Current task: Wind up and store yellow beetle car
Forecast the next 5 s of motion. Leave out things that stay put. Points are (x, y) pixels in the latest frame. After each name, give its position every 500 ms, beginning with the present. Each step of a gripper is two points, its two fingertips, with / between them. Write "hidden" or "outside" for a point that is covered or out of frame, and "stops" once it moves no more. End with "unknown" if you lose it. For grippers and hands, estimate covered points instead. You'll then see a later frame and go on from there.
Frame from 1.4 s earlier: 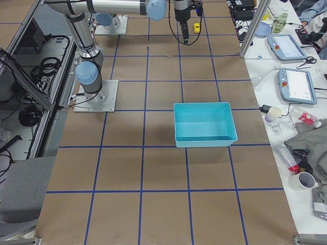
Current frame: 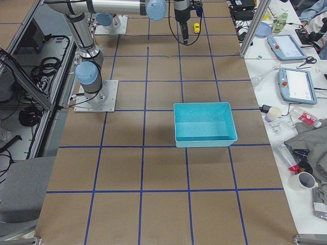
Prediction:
robot's left gripper: outside outside outside outside outside outside outside/(190, 3) (183, 12)/(193, 13) (189, 18)/(199, 18) (191, 24)/(201, 23) (191, 27)/(201, 27)

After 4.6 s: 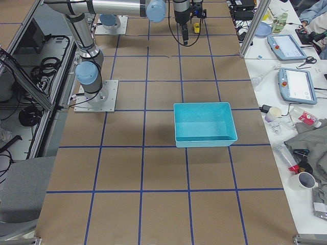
yellow beetle toy car: (197, 28) (197, 28) (197, 28) (198, 28) (197, 31) (197, 34) (196, 36) (196, 34) (196, 31) (195, 27) (194, 24)
robot's left gripper: (191, 24)/(201, 24) (191, 27)/(201, 27) (195, 28)/(199, 28) (196, 28)/(201, 27) (195, 33)/(200, 33) (193, 36)/(198, 36) (193, 36)/(198, 36) (193, 34)/(198, 34) (193, 31)/(198, 31) (192, 27)/(197, 27) (191, 24)/(196, 25)

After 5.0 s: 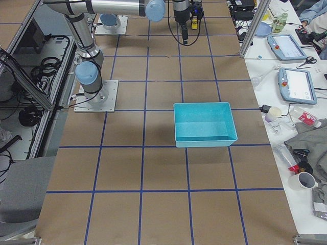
yellow beetle toy car: (194, 24) (194, 24) (193, 24) (193, 28) (193, 44) (193, 60) (193, 70) (193, 74) stops
robot's left gripper: (191, 24)/(196, 25) (190, 22)/(195, 22) (190, 20)/(196, 21) (190, 16)/(199, 16) (191, 9)/(200, 11) outside outside outside outside outside outside
robot's right gripper: (183, 34)/(185, 44) (183, 34)/(185, 44) (183, 34)/(185, 44) (183, 34)/(185, 44) (183, 34)/(185, 44) (183, 34)/(185, 44) (183, 34)/(185, 44) (185, 37)/(188, 47) (188, 41)/(191, 51) (189, 45)/(189, 55) (197, 51)/(189, 59)

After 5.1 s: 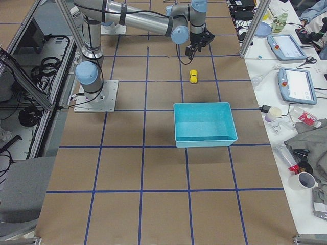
yellow beetle toy car: (193, 76) (193, 76) (193, 76) (193, 76) (193, 76) (195, 75) (196, 74) (198, 72) (200, 80) (200, 94) (200, 111)
robot's right gripper: (199, 52)/(190, 59) (198, 61)/(190, 65) (197, 70)/(189, 72) (199, 70)/(187, 73) (198, 72)/(188, 75) (198, 74)/(191, 76) (198, 72)/(192, 75) (198, 68)/(193, 72) (200, 72)/(197, 78) (199, 91)/(199, 98) (200, 114)/(202, 121)

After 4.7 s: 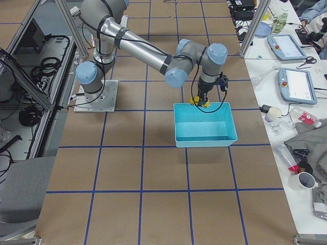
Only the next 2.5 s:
yellow beetle toy car: (199, 102) (200, 118) (201, 127) (202, 130) stops
robot's right gripper: (199, 101)/(200, 108) (200, 120)/(202, 127) (201, 126)/(202, 133) (203, 120)/(205, 131) (206, 92)/(210, 105) (195, 50)/(197, 61)

